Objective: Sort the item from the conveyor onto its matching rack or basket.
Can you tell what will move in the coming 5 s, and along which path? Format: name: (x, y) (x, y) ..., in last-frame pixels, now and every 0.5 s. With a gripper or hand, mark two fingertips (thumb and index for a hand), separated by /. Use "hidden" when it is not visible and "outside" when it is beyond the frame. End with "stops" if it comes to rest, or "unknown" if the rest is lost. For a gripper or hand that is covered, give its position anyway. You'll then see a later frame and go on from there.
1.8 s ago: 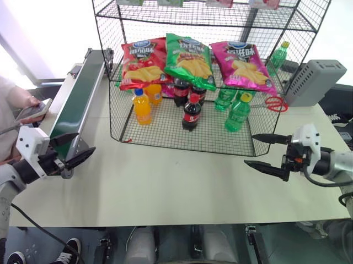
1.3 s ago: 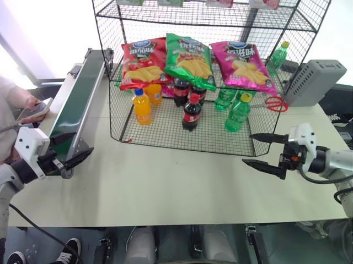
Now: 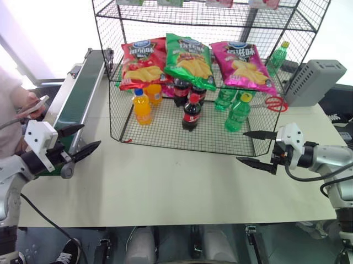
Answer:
pink chip bag: (243, 67) (243, 67) (241, 68) (200, 68) (152, 64) (116, 59) (92, 59) (85, 71) (77, 87) (69, 106) (58, 129)
green chip bag: (189, 61) (189, 61) (189, 64) (184, 63) (181, 61) (181, 61) (180, 61) (178, 61) stops
left gripper: (84, 125)/(101, 141) (85, 125)/(101, 140) (88, 126)/(104, 142) (90, 128)/(106, 144) (91, 131)/(106, 147) (92, 134)/(106, 150) (92, 139)/(105, 155) (71, 141)/(88, 158) (33, 158)/(53, 177) (6, 169)/(26, 188) (14, 163)/(31, 183)
right gripper: (243, 134)/(236, 157) (242, 134)/(235, 158) (242, 134)/(234, 158) (241, 133)/(233, 157) (239, 132)/(232, 156) (238, 131)/(231, 156) (235, 130)/(228, 156) (207, 133)/(202, 160) (176, 138)/(173, 165) (165, 140)/(164, 168) (167, 140)/(166, 168)
hand on the left: (39, 103)/(46, 108) outside outside (43, 98)/(56, 99) (41, 100)/(53, 101) (38, 103)/(49, 105) (36, 106)/(47, 108) (29, 103)/(45, 104) (29, 103)/(46, 106) (28, 103)/(49, 106) (26, 102)/(47, 108)
hand on the right: outside (227, 52)/(236, 40) (219, 53)/(228, 47) (187, 52)/(200, 44) (150, 54)/(162, 45) (118, 59)/(124, 53) (100, 61)/(105, 58) (51, 110)/(61, 104) (19, 139)/(30, 134) outside outside

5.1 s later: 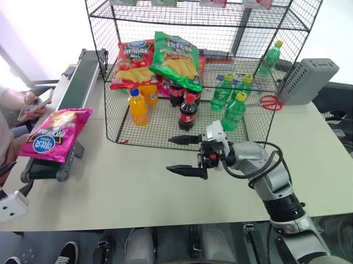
pink chip bag: (56, 134) (44, 161) (50, 151) (83, 149) (129, 150) (148, 149) (166, 142) (213, 116) (244, 87) (252, 71) (246, 60)
left gripper: (17, 162)/(34, 182) (25, 159)/(30, 166) (30, 158)/(34, 164) (82, 155)/(87, 159) (125, 154)/(130, 157) (140, 151)/(144, 154) (137, 143)/(142, 150) (128, 135)/(135, 149) (146, 123)/(156, 138) (160, 112)/(173, 130) (166, 110)/(183, 128)
right gripper: (168, 140)/(166, 167) (169, 141)/(168, 169) (170, 140)/(168, 168) (174, 145)/(176, 173) (181, 155)/(192, 177) (182, 164)/(189, 175) (188, 165)/(191, 169) (226, 142)/(227, 145) (263, 103)/(261, 107) (277, 79)/(273, 84) (272, 70)/(268, 74)
hand on the left: (26, 102)/(47, 108) (26, 103)/(50, 103) (27, 102)/(51, 102) (29, 103)/(49, 108) (29, 102)/(48, 109) (29, 103)/(47, 109) (29, 102)/(48, 109) (35, 99)/(52, 107) (42, 98)/(51, 108) (37, 99)/(51, 108) (31, 101)/(50, 108)

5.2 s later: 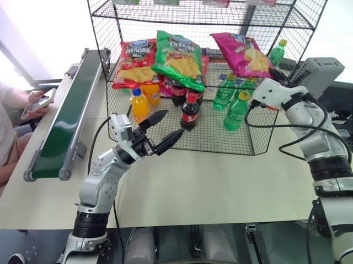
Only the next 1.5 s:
pink chip bag: (244, 56) (239, 62) (243, 62) (243, 62)
left gripper: (168, 111)/(185, 129) (168, 113)/(184, 131) (164, 114)/(180, 133) (143, 121)/(161, 139)
right gripper: (269, 67)/(264, 71) (282, 54)/(256, 75) (276, 76)/(251, 99) (266, 80)/(248, 106)
hand on the left: (30, 101)/(49, 108) (30, 103)/(47, 110) (40, 101)/(47, 110) (42, 96)/(47, 110)

